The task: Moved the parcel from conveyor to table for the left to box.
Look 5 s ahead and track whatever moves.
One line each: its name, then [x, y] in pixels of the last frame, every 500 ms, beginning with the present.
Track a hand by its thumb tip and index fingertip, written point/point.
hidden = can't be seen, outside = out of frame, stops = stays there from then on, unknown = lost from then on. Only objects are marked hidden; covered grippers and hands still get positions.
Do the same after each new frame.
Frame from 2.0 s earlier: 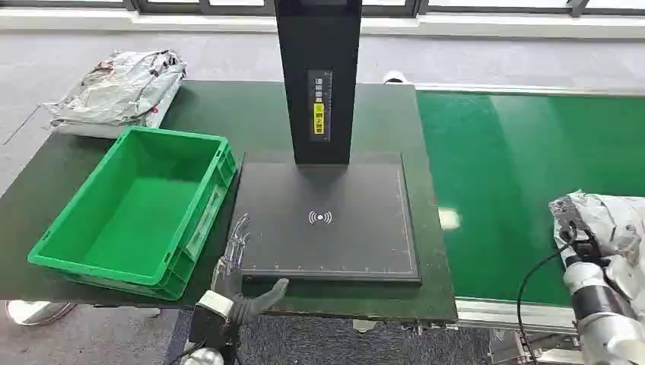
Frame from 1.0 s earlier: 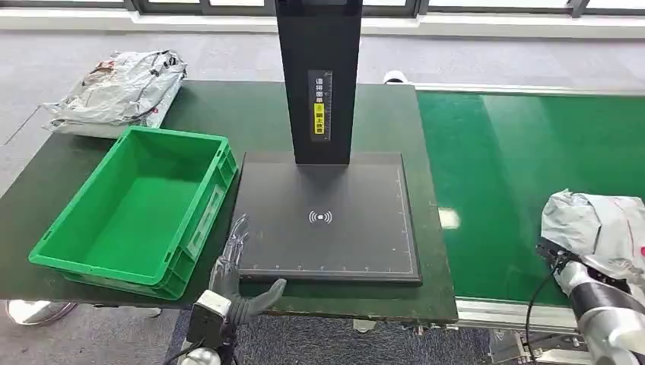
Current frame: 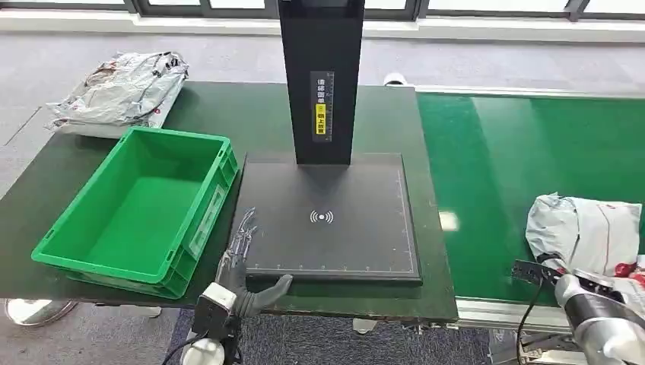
crumpled white mailer parcel: [588, 244] [566, 232] [546, 207] [532, 171] [464, 121] [361, 143] [331, 173] [328, 174] [329, 175] [321, 192] [321, 192]
right robot hand: [582, 274]/[613, 272] [548, 249]/[571, 242] [535, 202]/[544, 183] [543, 162]/[550, 146] [478, 107]/[482, 89] [357, 129]/[367, 109] [316, 163]/[324, 146] [319, 178]/[327, 160] [337, 167]/[341, 143] [367, 193]/[374, 131] [397, 235]/[421, 165]

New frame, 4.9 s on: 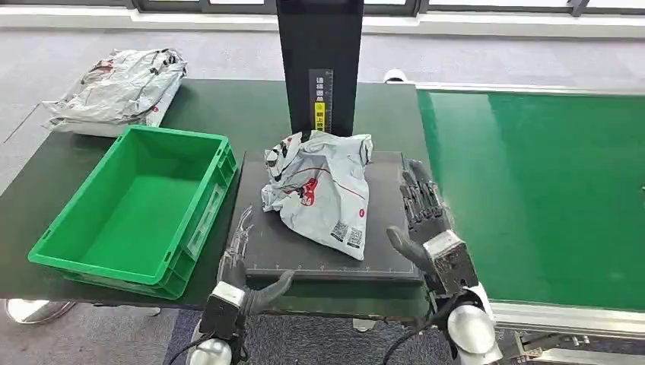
crumpled white mailer parcel: [321, 192] [321, 192] [311, 186] [302, 181] [282, 165] [253, 163] [190, 132] [120, 93] [131, 126] [162, 176] [168, 187]
long white mailer parcel with worn print: hidden [643, 190] [642, 196] [641, 202] [640, 207] [639, 211] [638, 215] [637, 219] [636, 223] [634, 226] [631, 229]
left robot hand: [290, 273]/[252, 208] [306, 236]/[296, 159] [309, 228]/[305, 174] [312, 219]/[313, 190] [293, 186]/[292, 164] [240, 136]/[236, 112] [169, 90]/[161, 63] [95, 44]/[82, 16] [111, 86]/[99, 55] [150, 149]/[140, 117] [93, 148]/[80, 115]
right robot hand: [391, 231]/[413, 161] [421, 251]/[451, 177] [414, 252]/[441, 178] [407, 252]/[431, 178] [404, 255]/[426, 184] [406, 252]/[430, 184] [413, 260]/[438, 194] [421, 272]/[446, 206] [429, 280]/[454, 213] [438, 286]/[462, 219] [440, 283]/[465, 219]

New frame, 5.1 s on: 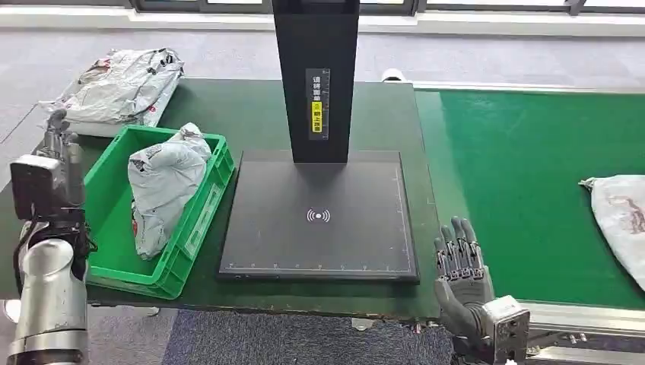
long white mailer parcel with worn print: [631, 230] [627, 232] [622, 234] [619, 234] [615, 234] [612, 234] [608, 234] [604, 235] [599, 235] [594, 235] [589, 235]
left robot hand: [77, 144]/[63, 112] [105, 178]/[54, 116] [202, 217]/[158, 144] [281, 263]/[257, 197] [293, 275]/[274, 212] [290, 277]/[271, 215] [288, 278]/[268, 217] [286, 278]/[265, 218] [285, 278]/[263, 219] stops
right robot hand: [440, 282]/[466, 219] [455, 269]/[485, 219] [484, 246]/[525, 225] [580, 246]/[607, 229] [610, 259]/[634, 243] [614, 267]/[637, 251] [606, 266]/[628, 247] [599, 265]/[619, 244] [591, 264]/[610, 244] [595, 264]/[616, 247] [595, 265]/[617, 251]

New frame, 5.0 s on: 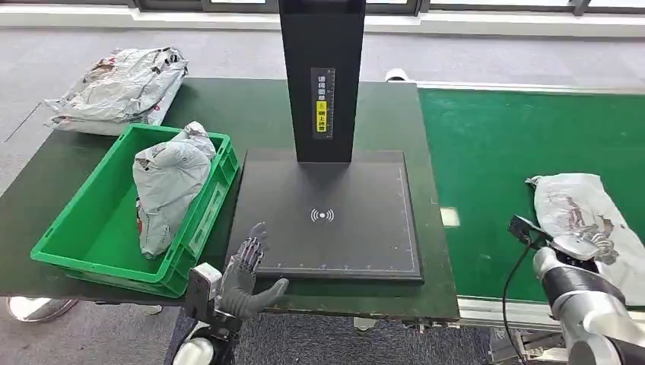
long white mailer parcel with worn print: [589, 235] [584, 235] [579, 235] [574, 235] [568, 235] [556, 230] [530, 225] [498, 227] [489, 217] [468, 184] [424, 146]
flat white mailer parcel with red print: hidden hidden hidden hidden hidden hidden [643, 199] [642, 205] [642, 210] [641, 215] [640, 220]
left robot hand: [286, 281]/[264, 224] [283, 285]/[263, 227] [284, 284]/[264, 227] [286, 284]/[265, 227] [288, 284]/[266, 226] [288, 283]/[266, 225] [290, 282]/[268, 223] [293, 281]/[273, 222] [291, 279]/[271, 221] [287, 276]/[262, 218] [286, 275]/[258, 211]
right robot hand: [595, 265]/[617, 251] [592, 266]/[615, 254] [588, 279]/[612, 270] [587, 280]/[611, 272] [583, 279]/[608, 271] [552, 269]/[577, 259] [509, 254]/[529, 238] [496, 244]/[505, 223] [498, 233]/[501, 213] [490, 209]/[490, 192] [447, 181]/[448, 163]

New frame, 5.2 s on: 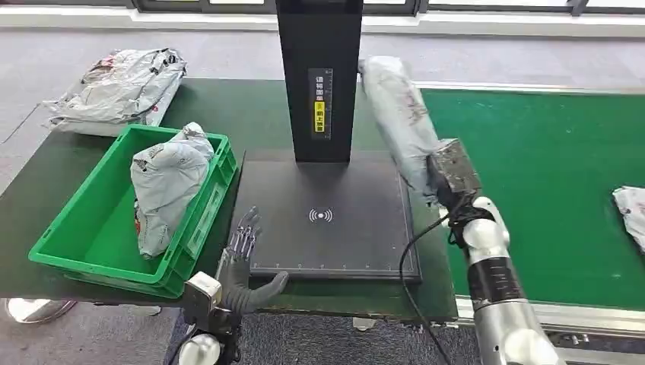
long white mailer parcel with worn print: [407, 131] [355, 179] [341, 190] [327, 200] [312, 210] [317, 227] [317, 227] [317, 227] [322, 224] [329, 217] [312, 207]
flat white mailer parcel with red print: [640, 222] [639, 229] [638, 234] [637, 240] [636, 245] [633, 247] [628, 248] [623, 248] [616, 249] [611, 251] [606, 251]
left robot hand: [285, 274]/[256, 209] [284, 272]/[254, 205] [287, 277]/[257, 208] [289, 281]/[260, 211] [291, 285]/[263, 215] [286, 285]/[254, 216] [291, 278]/[259, 208] [330, 268]/[329, 196] [341, 267]/[355, 227] [340, 236]/[334, 224] [289, 179]/[291, 168]
right robot hand: [429, 170]/[431, 151] [343, 200]/[362, 184] [333, 201]/[347, 173] [322, 202]/[332, 163] [312, 203]/[316, 152] [339, 209]/[355, 146] [401, 237]/[441, 174] [423, 249]/[468, 175] [421, 253]/[461, 176] [419, 244]/[459, 168] [421, 259]/[465, 184]

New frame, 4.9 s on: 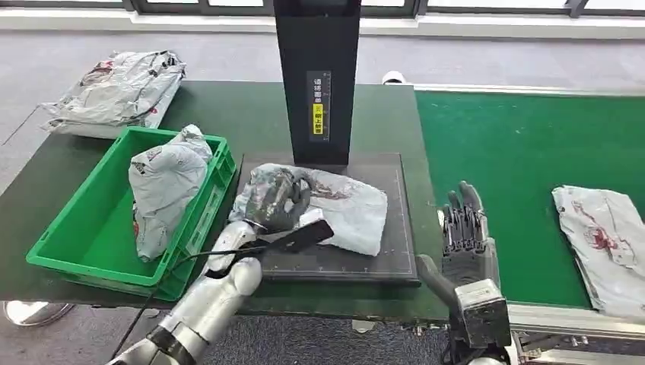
crumpled white mailer parcel: [168, 187] [168, 187] [168, 187] [168, 187] [168, 187] [168, 187] [168, 187] [166, 188] [156, 197] stops
long white mailer parcel with worn print: [312, 208] [312, 207] [312, 207] [307, 208] [292, 204] [257, 155] [196, 106] [140, 127] [122, 175] [113, 203] [117, 201]
flat white mailer parcel with red print: [607, 251] [602, 251] [597, 250] [591, 249] [586, 250] [580, 250] [573, 250] [566, 249] [555, 251] [548, 253] [548, 254]
left robot hand: [306, 190]/[307, 178] [251, 148]/[247, 139] [302, 163]/[280, 155] [304, 234]/[317, 200] [295, 212]/[296, 194] [255, 156]/[250, 137] [189, 115]/[179, 92] [150, 137]/[136, 115] [152, 180]/[132, 160] [155, 206]/[129, 180] [157, 206]/[130, 169]
right robot hand: [420, 258]/[465, 182] [423, 261]/[467, 186] [419, 260]/[461, 181] [411, 256]/[451, 177] [410, 258]/[448, 180] [415, 265]/[456, 188] [423, 271]/[465, 196] [427, 281]/[470, 209] [424, 278]/[465, 204] stops

